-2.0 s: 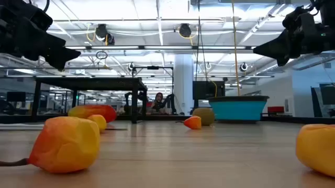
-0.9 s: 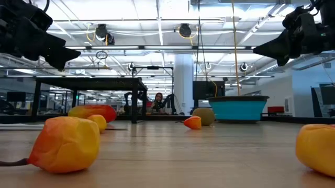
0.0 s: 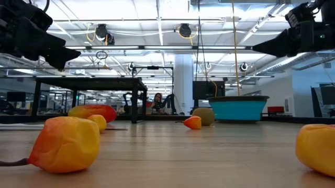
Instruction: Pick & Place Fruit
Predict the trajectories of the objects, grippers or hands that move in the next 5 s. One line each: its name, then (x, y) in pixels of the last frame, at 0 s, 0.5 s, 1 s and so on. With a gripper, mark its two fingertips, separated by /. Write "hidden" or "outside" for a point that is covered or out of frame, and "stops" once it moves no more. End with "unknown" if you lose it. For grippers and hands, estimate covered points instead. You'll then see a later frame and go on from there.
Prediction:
teal colander: (239, 109) (239, 109) (239, 109) (239, 109) (239, 109) (239, 109) (239, 109) (239, 109) (238, 109) (233, 103) (219, 72)
robot's left gripper: (79, 54)/(65, 44) (79, 54)/(65, 44) (80, 54)/(65, 44) (87, 28)/(79, 17) (85, 19)/(77, 6) (85, 20)/(76, 5) (85, 21)/(76, 3) (85, 22)/(76, 3) (86, 22)/(77, 1) (85, 20)/outside (87, 27)/(81, 8)
robot's right gripper: (253, 49)/(253, 49) (252, 33)/(252, 33) (256, 13)/(256, 13) (241, 7)/(241, 7) (220, 38)/(220, 38) (245, 70)/(248, 71) (254, 78)/(264, 78) (260, 96)/(271, 95) (255, 105)/(266, 106) (258, 105)/(259, 105) (242, 79)/(243, 79)

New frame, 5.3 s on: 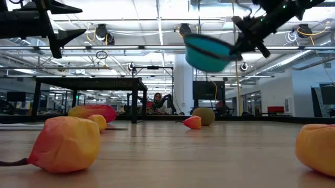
teal colander: (210, 53) (198, 36) (186, 20) (184, 17) (184, 16) (182, 15) (180, 16) (175, 19) (166, 24) (151, 25) (136, 30)
robot's left gripper: (86, 29)/(82, 11) (95, 26)/(95, 9) (118, 14)/outside (140, 14)/(149, 5) (151, 13)/(163, 7) (151, 15)/(163, 9) (159, 12)/(160, 11) (155, 14)/(155, 14) (146, 20)/(146, 20) (130, 23)/(130, 23) (116, 37)/(116, 37)
robot's right gripper: (227, 49)/(227, 50) (212, 26)/(213, 26) (205, 17)/(206, 17) (206, 15)/(207, 15) (206, 13)/(206, 13) (202, 13)/(202, 13) (201, 13)/(202, 14) (197, 16)/(201, 18) (200, 21)/(207, 23) (210, 21)/(216, 23) (219, 24)/(219, 24)

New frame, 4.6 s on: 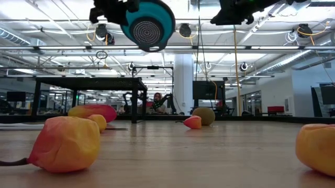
teal colander: (148, 25) (133, 32) (118, 45) (109, 48) (106, 44) (104, 50) (89, 56) (81, 58) (84, 57) (88, 60) (86, 60)
robot's left gripper: (127, 26)/(127, 26) (114, 37)/(114, 37) (99, 47)/(99, 47) (91, 50)/(91, 50) (86, 47)/(86, 47) (84, 50)/(84, 50) (80, 52)/(80, 52) (60, 50)/(60, 50) (63, 51)/(63, 51) (66, 58)/(66, 58) (63, 58)/(63, 58)
robot's right gripper: (213, 23)/(217, 24) (219, 24)/(220, 24) (224, 31)/(224, 31) (224, 32)/(224, 32) (225, 33)/(225, 33) (226, 35)/(226, 35) (226, 35)/(226, 35) (226, 36)/(226, 36) (228, 39)/(228, 39) stops

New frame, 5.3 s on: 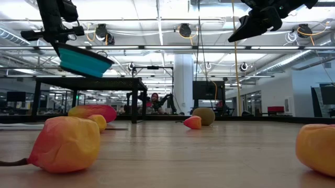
teal colander: (85, 61) (85, 62) (84, 62) (83, 62) (82, 63) (79, 63) stops
robot's left gripper: (62, 58)/(62, 58) (62, 59)/(62, 59) (61, 59)/(62, 59) (58, 59)/(64, 58) (57, 59)/(68, 57) (49, 59)/(66, 57) (44, 59)/(62, 58) (44, 56)/(61, 54) (47, 46)/(64, 43) (67, 27)/(72, 23) (79, 8)/(79, 8)
robot's right gripper: (229, 40)/(229, 40) (229, 40)/(229, 40) (229, 40)/(229, 40) (229, 40)/(229, 40) (229, 40)/(229, 40) (229, 40)/(229, 40) (229, 40)/(229, 40) (229, 40)/(229, 40) (229, 40)/(229, 40) (224, 33)/(224, 33) (211, 41)/(211, 41)

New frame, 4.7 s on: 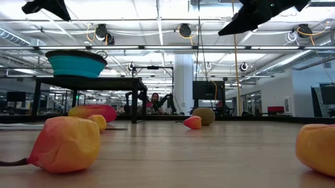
robot's left gripper: (69, 21)/(70, 21) (85, 1)/(85, 1) (101, 4)/(101, 4) (93, 23)/(93, 23) (94, 57)/(94, 57) (77, 76)/(77, 76) (83, 85)/(84, 85) (79, 83)/(89, 88) (63, 85)/(81, 99) (70, 83)/(87, 98) (70, 89)/(86, 104)
robot's right gripper: (218, 34)/(218, 34) (209, 41)/(209, 41) stops

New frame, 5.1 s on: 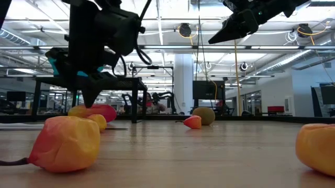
red and yellow mango: (93, 114) (93, 114) (93, 114) (94, 110) (105, 80) (116, 46) (136, 0) hidden hidden hidden hidden
robot's left gripper: (67, 90)/(83, 106) (71, 101)/(86, 116) (74, 108)/(88, 122) (74, 113)/(82, 120) (80, 96)/(89, 102) (99, 43)/(108, 43) outside outside outside outside outside

